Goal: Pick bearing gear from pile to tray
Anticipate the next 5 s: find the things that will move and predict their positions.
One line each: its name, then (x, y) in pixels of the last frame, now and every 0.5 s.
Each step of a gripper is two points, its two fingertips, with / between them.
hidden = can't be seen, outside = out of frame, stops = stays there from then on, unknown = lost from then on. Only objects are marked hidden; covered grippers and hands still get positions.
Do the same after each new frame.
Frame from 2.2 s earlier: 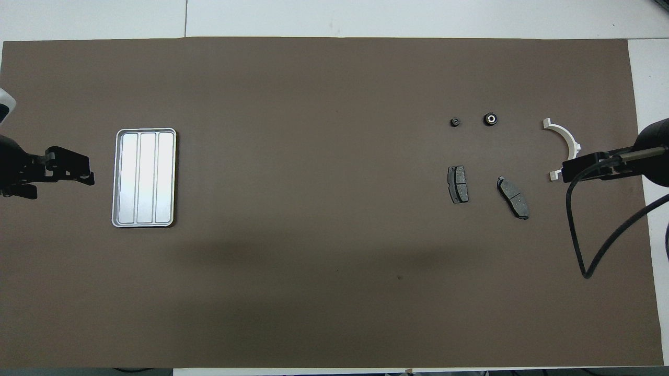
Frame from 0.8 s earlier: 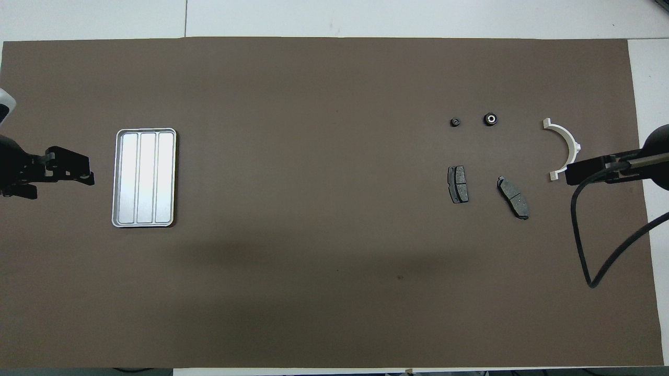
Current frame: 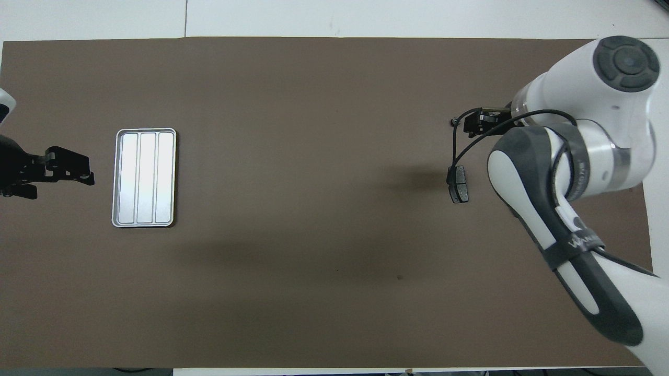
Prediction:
robot's right gripper: (500, 139)/(461, 132) (480, 132)/(445, 123) (474, 131)/(442, 123) (476, 127)/(445, 119) (471, 126)/(446, 120) (461, 123)/(452, 121) (464, 129)/(455, 127) (380, 149)/(370, 144) (285, 185)/(277, 178) (288, 182)/(281, 176) (291, 182)/(282, 175)

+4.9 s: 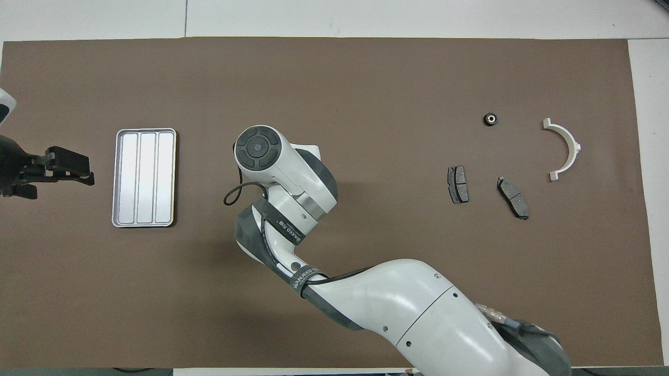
small black bearing gear: hidden hidden (287, 180) (287, 180) (287, 180) hidden hidden (162, 187) (122, 205) (133, 204) (143, 203)
robot's left gripper: (87, 178)/(33, 192) (100, 169)/(48, 185) (219, 157)/(179, 176) (302, 163)/(270, 181) (297, 166)/(267, 183) (297, 173)/(274, 185) (278, 172)/(270, 177) (151, 190)/(141, 192) (131, 201)/(121, 202) (143, 201)/(133, 202) (146, 200)/(130, 203)
robot's right gripper: (290, 182)/(283, 176) (318, 183)/(292, 160) (440, 116)/(397, 101) (515, 105)/(475, 102) (519, 117)/(482, 113) (510, 117)/(474, 114) (509, 116)/(474, 113) (500, 116)/(479, 114) (497, 117)/(484, 115) (469, 124)/(453, 122) (340, 157)/(327, 148)

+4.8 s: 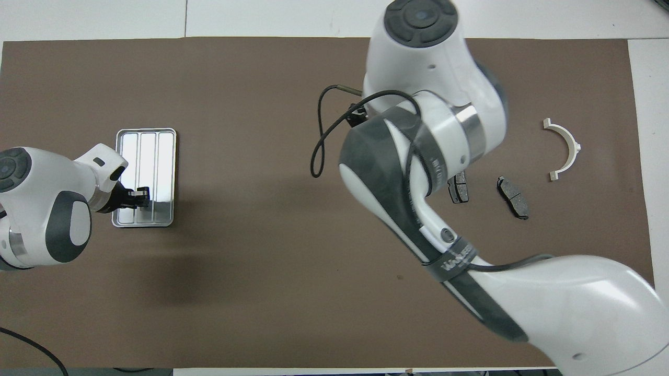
larger black bearing gear: hidden hidden hidden hidden (303, 165) (303, 165) (303, 165) (303, 165) (289, 163) (238, 154) (170, 148)
robot's left gripper: (143, 201)/(134, 203) (152, 197)/(118, 203) (149, 179)/(111, 189) (154, 178)/(116, 189) (197, 169)/(160, 183) (284, 151)/(251, 169) (314, 150)/(285, 168) (311, 151)/(284, 167) (303, 159)/(292, 166) (240, 145)/(227, 152) (154, 139)/(140, 143)
robot's right gripper: (384, 148)/(369, 142) (306, 165)/(295, 157) (308, 164)/(298, 157) (315, 164)/(296, 151) (349, 147)/(320, 124) (409, 115)/(375, 93) (446, 109)/(408, 94) (495, 100)/(452, 97) (567, 114)/(518, 115) (614, 152)/(555, 152) (625, 158)/(563, 159)

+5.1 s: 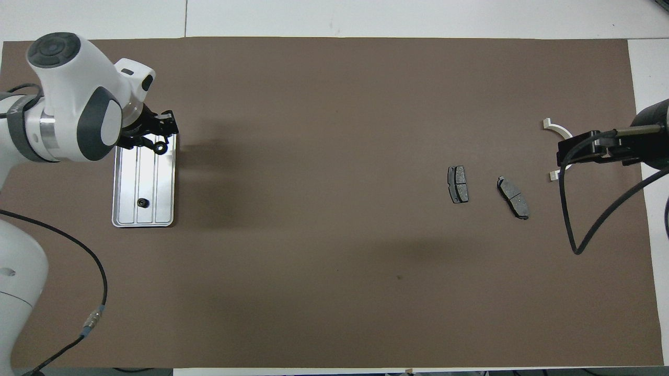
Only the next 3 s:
larger black bearing gear: (160, 147) (148, 160) stops
robot's left gripper: (152, 140)/(138, 145) (153, 151)/(140, 156) (152, 152)/(130, 158) (104, 146)/(63, 161) (78, 178)/(28, 195) (83, 182)/(33, 198) (86, 174)/(34, 187)

